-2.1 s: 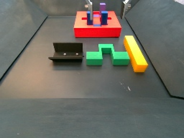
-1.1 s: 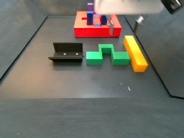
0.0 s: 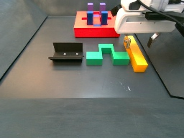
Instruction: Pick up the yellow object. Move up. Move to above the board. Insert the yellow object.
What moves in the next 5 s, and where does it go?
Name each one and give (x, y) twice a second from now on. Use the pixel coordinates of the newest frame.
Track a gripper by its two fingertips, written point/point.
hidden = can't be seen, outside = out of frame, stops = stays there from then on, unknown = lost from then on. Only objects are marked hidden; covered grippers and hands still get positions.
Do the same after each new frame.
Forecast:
yellow bar: (135, 53) (135, 53) (135, 53) (138, 53) (138, 54) (139, 54) (140, 51) (147, 34) (157, 9) hidden hidden
gripper: (127, 47)/(147, 46) (126, 49)/(146, 48) (126, 52)/(145, 52) (131, 53)/(140, 53) (132, 54)/(141, 53) (133, 54)/(142, 54) (132, 55)/(141, 55) (136, 40)/(145, 40) (151, 0)/(164, 0) outside outside

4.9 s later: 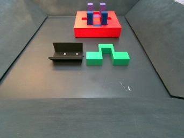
yellow bar: hidden hidden hidden hidden (95, 2) (95, 5) (98, 8) (97, 9) (97, 11) (97, 15) (97, 16)
gripper: outside outside outside outside (91, 1)/(99, 1) (91, 6)/(98, 6) (93, 8)/(100, 7) (93, 9)/(100, 8) (92, 13)/(99, 12) (93, 15)/(100, 15) (93, 17)/(100, 17)

